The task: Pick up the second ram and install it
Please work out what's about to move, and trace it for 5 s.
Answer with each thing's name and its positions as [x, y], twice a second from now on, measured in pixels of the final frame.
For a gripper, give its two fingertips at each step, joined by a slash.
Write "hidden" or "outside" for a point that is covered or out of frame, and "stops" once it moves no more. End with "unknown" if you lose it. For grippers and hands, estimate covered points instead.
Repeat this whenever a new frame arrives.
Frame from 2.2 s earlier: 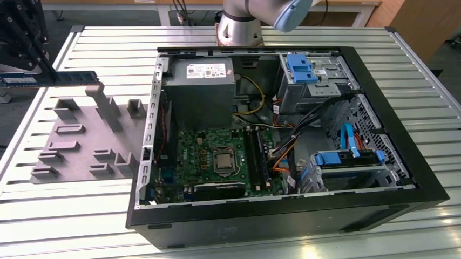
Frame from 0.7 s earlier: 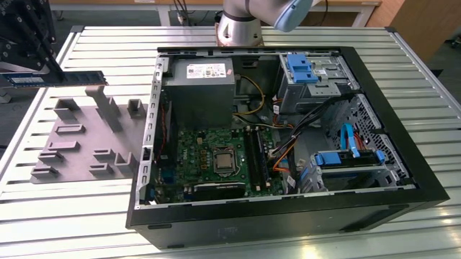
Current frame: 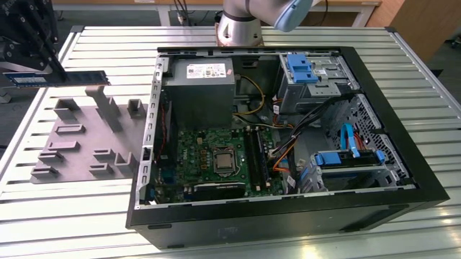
blue RAM stick: [57, 79] [59, 79] [62, 78] [63, 78] [64, 78] [65, 78] [68, 78] [73, 78] [78, 78] [83, 78] [88, 78]
gripper: [63, 83]/[62, 85] [65, 83]/[64, 85] [67, 83]/[66, 85] [69, 83]/[68, 85] [70, 83]/[69, 85] [70, 83]/[69, 85] [74, 83]/[74, 85] [79, 83]/[78, 85] [83, 83]/[83, 85] [88, 83]/[87, 85] [93, 83]/[92, 85]

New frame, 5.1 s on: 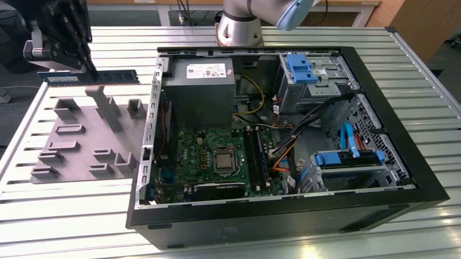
blue RAM stick: [89, 78] [92, 78] [96, 78] [100, 78] [104, 78] [106, 78] [109, 77] [111, 77] [114, 77] [116, 77] [119, 77]
gripper: [93, 83]/[93, 85] [98, 83]/[97, 85] [102, 83]/[101, 85] [105, 83]/[104, 85] [108, 83]/[107, 85] [111, 83]/[110, 85] [113, 83]/[113, 85] [116, 82]/[115, 84] [118, 82]/[118, 84] [121, 82]/[120, 84] [123, 82]/[123, 84]

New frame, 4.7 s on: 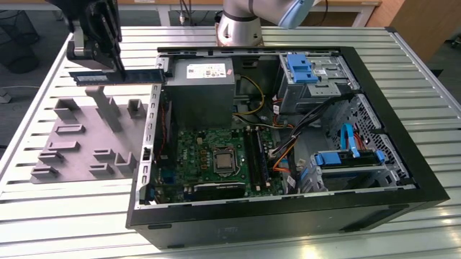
blue RAM stick: [117, 77] [120, 77] [123, 77] [126, 77] [130, 77] [134, 77] [137, 77] [140, 77] [142, 76] [145, 76] [148, 76]
gripper: [122, 82]/[121, 84] [124, 82]/[124, 84] [127, 82]/[126, 84] [129, 82]/[129, 84] [133, 82]/[133, 84] [137, 82]/[137, 84] [140, 82]/[140, 84] [143, 82]/[142, 84] [145, 82]/[145, 84] [148, 82]/[148, 84] [151, 82]/[151, 84]

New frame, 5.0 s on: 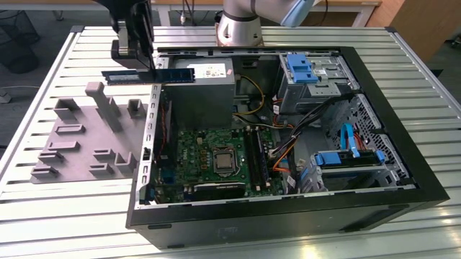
blue RAM stick: [148, 76] [152, 76] [156, 76] [160, 76] [164, 76] [167, 76] [169, 76] [174, 76] [181, 76] [190, 76] [202, 76]
gripper: [151, 82]/[151, 84] [154, 82]/[153, 84] [158, 82]/[158, 84] [162, 82]/[162, 84] [166, 82]/[166, 84] [169, 82]/[169, 84] [170, 82]/[169, 84] [174, 82]/[174, 84] [182, 82]/[182, 84] [190, 82]/[190, 84] [203, 82]/[203, 84]

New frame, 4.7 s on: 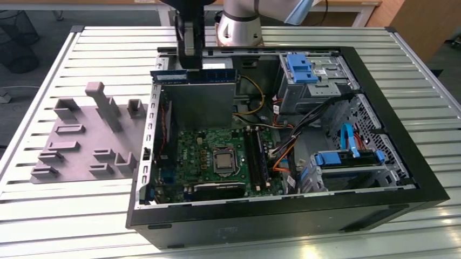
blue RAM stick: [194, 76] [208, 76] [221, 76] [231, 76] [237, 76] [238, 76] [240, 77] [242, 79] [245, 80] stops
gripper: [195, 82]/[195, 84] [208, 82]/[208, 84] [220, 83]/[221, 84] [233, 83]/[233, 84] [237, 83]/[237, 84] [238, 83]/[238, 84] [239, 83]/[239, 85] [242, 84]/[243, 85] [245, 85]/[245, 87] stops

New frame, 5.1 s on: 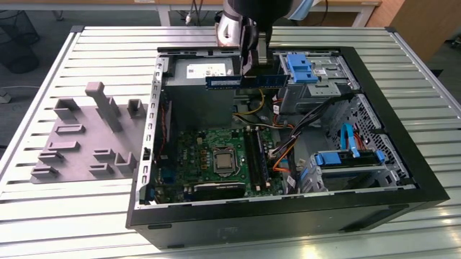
blue RAM stick: [246, 82] [246, 83] [246, 85] [246, 89] [245, 93] [245, 98] [245, 101] [245, 101] [245, 102] [245, 105] [244, 107]
gripper: [246, 88]/[246, 90] [246, 89]/[246, 91] [246, 91]/[246, 93] [245, 94]/[246, 96] [245, 98]/[245, 100] [244, 103]/[245, 105] [244, 106]/[244, 108] [244, 106]/[244, 108] [244, 106]/[244, 108] [244, 109]/[244, 110] [244, 112]/[244, 114]

